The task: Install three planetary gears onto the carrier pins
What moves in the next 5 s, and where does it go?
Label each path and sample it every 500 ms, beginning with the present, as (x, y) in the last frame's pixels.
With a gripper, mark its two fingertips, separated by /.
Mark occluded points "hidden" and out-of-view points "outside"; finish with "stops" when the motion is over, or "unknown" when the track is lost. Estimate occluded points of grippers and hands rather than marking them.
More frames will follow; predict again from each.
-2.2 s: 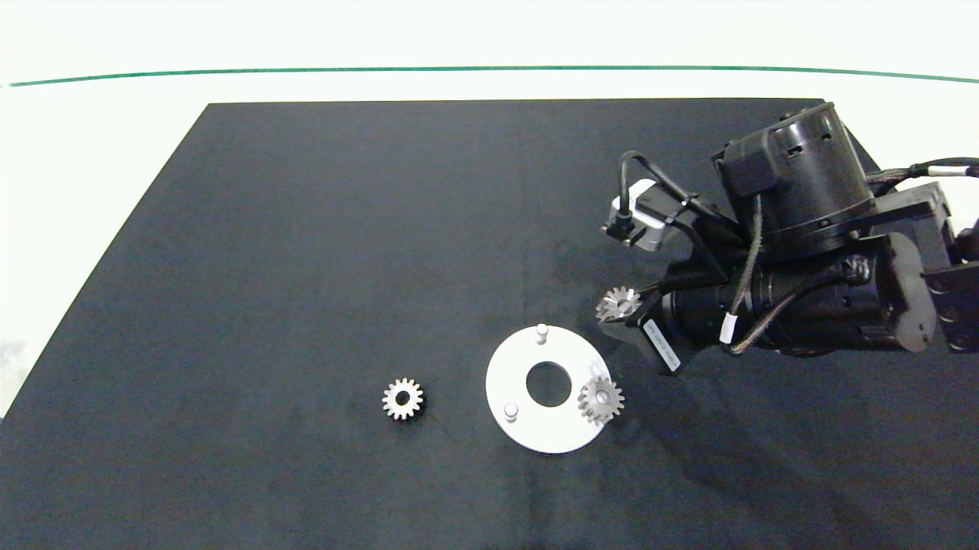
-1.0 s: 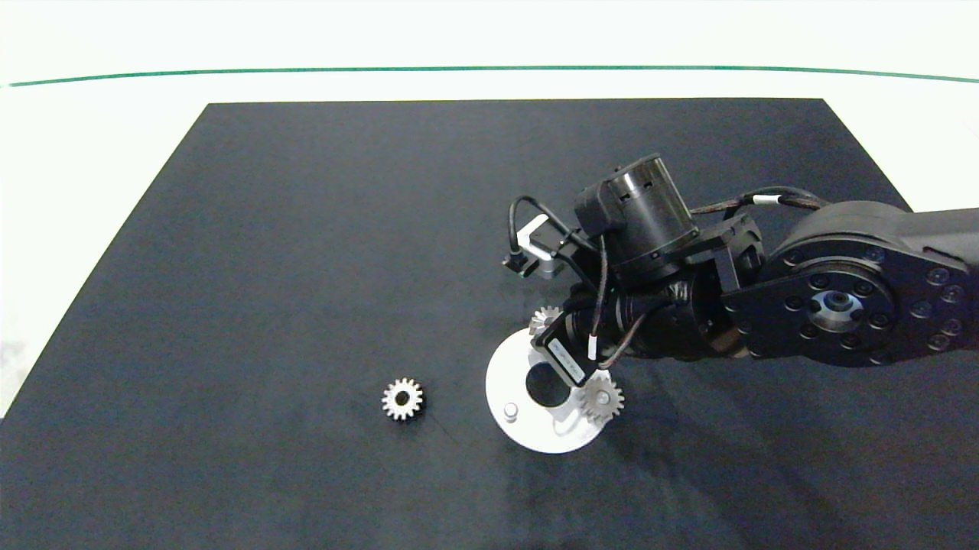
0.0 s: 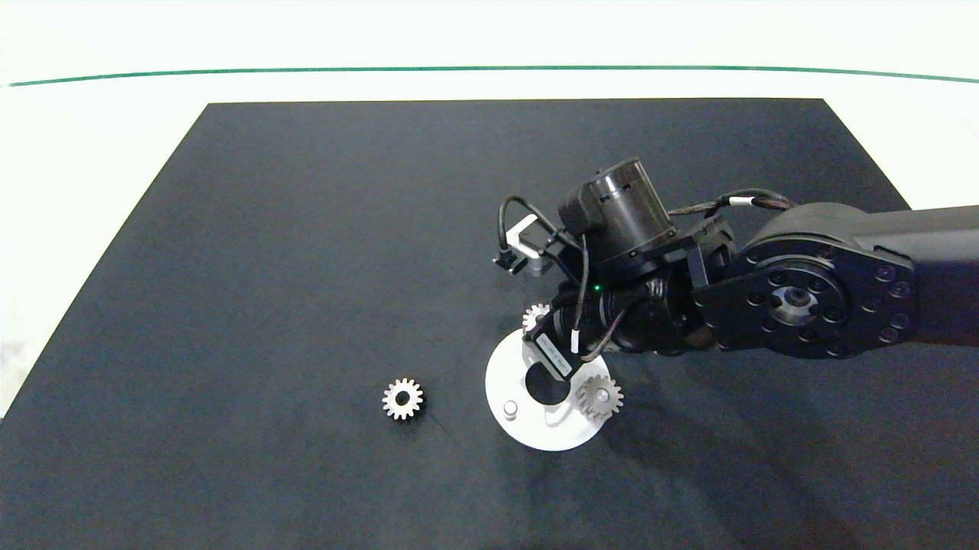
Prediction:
robot's left gripper: outside outside outside outside (97, 412)/(198, 482) (242, 397)/(315, 481) (308, 387)/(375, 467) (359, 374)/(420, 446) (362, 378)/(412, 434) (375, 375)/(415, 417) (381, 385)/(411, 417)
robot's right gripper: (512, 349)/(565, 295) (511, 350)/(569, 295) (601, 330)/(672, 270) (966, 384)/outside outside outside stops

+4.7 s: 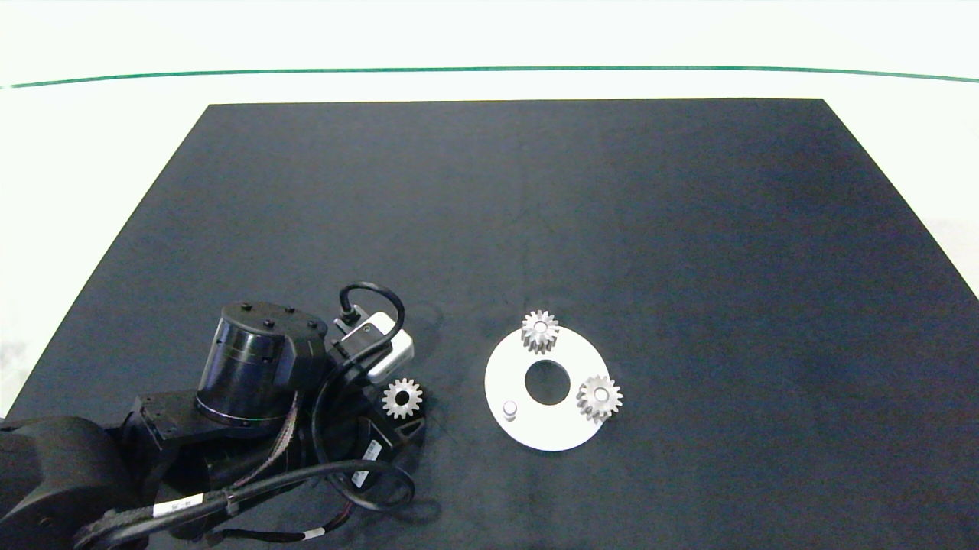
small silver gear: (402, 399) (402, 397) (401, 396) (401, 396) (408, 393) (432, 394) (488, 431) (517, 423) (519, 416) (511, 416) (518, 402)
robot's left gripper: (377, 380)/(413, 418) (383, 386)/(411, 415) (389, 391)/(407, 410) (393, 397)/(402, 407) (404, 395)/(410, 400) (425, 391)/(431, 398) (477, 424)/(483, 432) (510, 412)/(516, 420) (513, 403)/(518, 411) (502, 402)/(507, 409) (505, 397)/(510, 404)

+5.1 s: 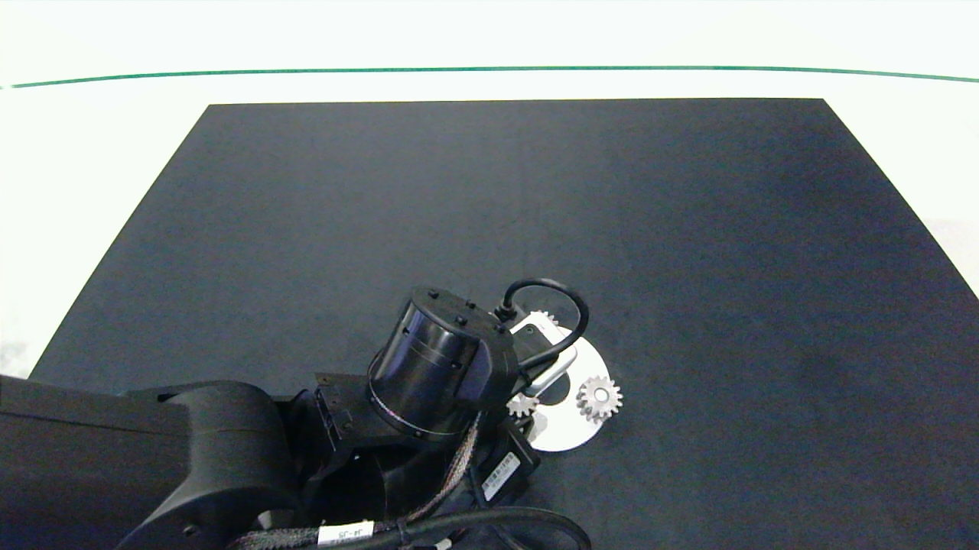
small silver gear: (519, 400) (519, 403) (516, 402) (519, 397) (541, 380) stops
robot's left gripper: (506, 395)/(512, 402) (504, 401)/(510, 408) (495, 403)/(501, 409) (467, 358)/(529, 437) (466, 350)/(529, 430) (481, 325)/(550, 402) (498, 330)/(564, 403) (506, 333)/(560, 396) (506, 348)/(551, 400) (511, 353)/(545, 393) (513, 356)/(546, 395)

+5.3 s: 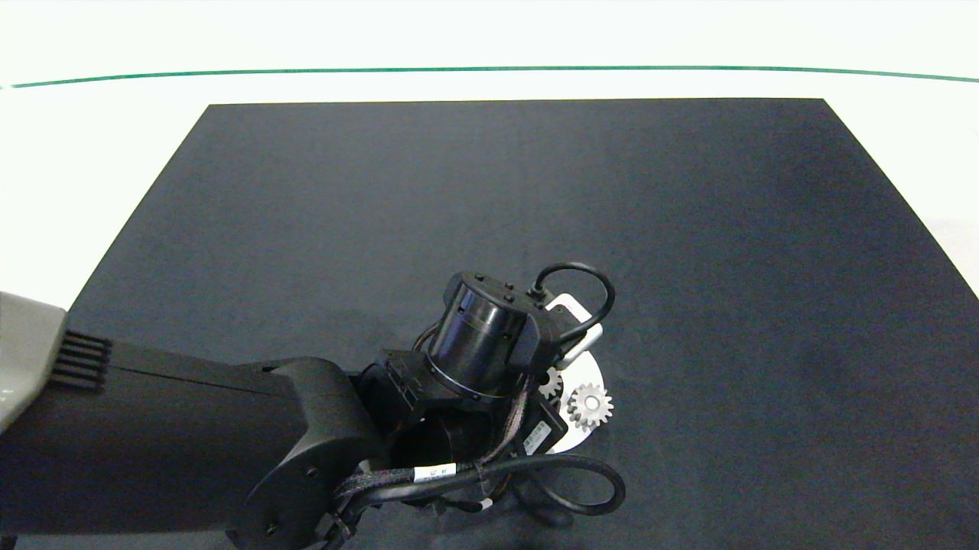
small silver gear: (543, 382) (545, 382) (546, 383) (546, 383) (546, 383) (545, 382) (535, 374) (517, 361) (502, 368) (493, 385) (496, 395)
robot's left gripper: (516, 358)/(548, 396) (520, 356)/(552, 394) (522, 360)/(554, 397) (527, 363)/(550, 390) (531, 370)/(544, 385) (535, 376)/(540, 382) (524, 360)/(528, 365) (510, 351)/(514, 355) (497, 364)/(501, 369) (484, 382)/(488, 387) (488, 387)/(492, 392)

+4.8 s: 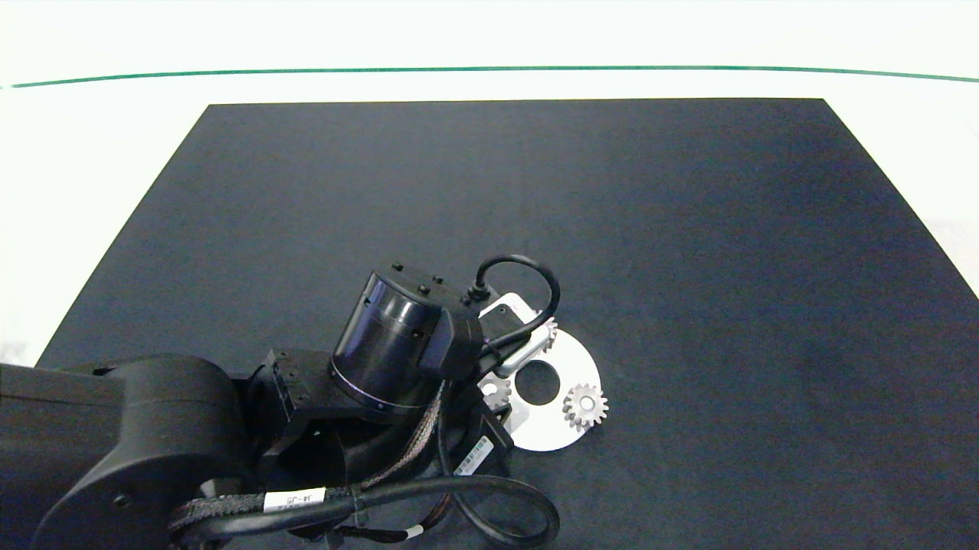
robot's left gripper: (485, 384)/(489, 389) (497, 394)/(501, 399) (499, 392)/(502, 397) (496, 395)/(500, 400) (496, 391)/(500, 396) (496, 390)/(500, 394) (495, 389)/(498, 394) (486, 384)/(490, 389) (483, 390)/(487, 395) (489, 385)/(493, 389) (460, 356)/(520, 434)

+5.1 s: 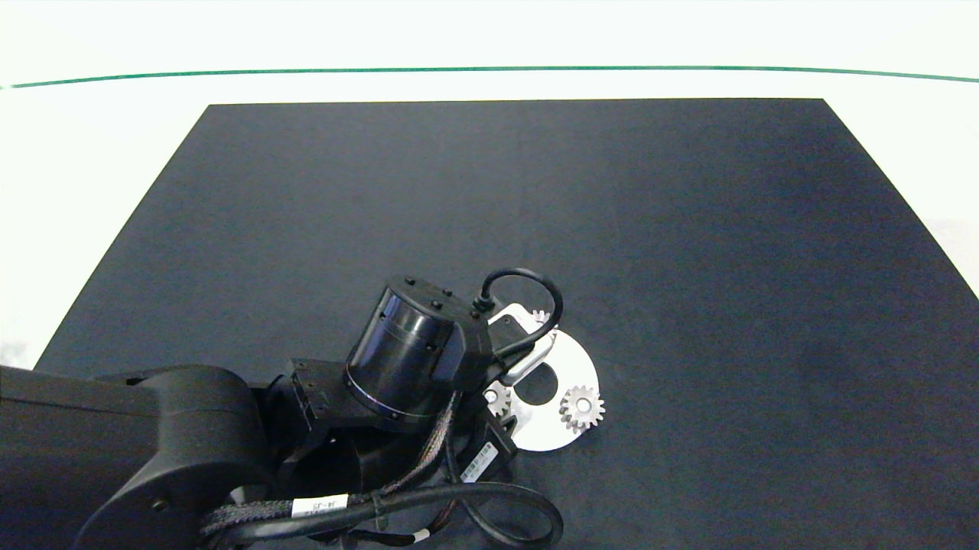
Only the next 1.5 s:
robot's left gripper: (460, 356)/(520, 434) (441, 336)/(506, 416) (147, 269)/(254, 337) outside

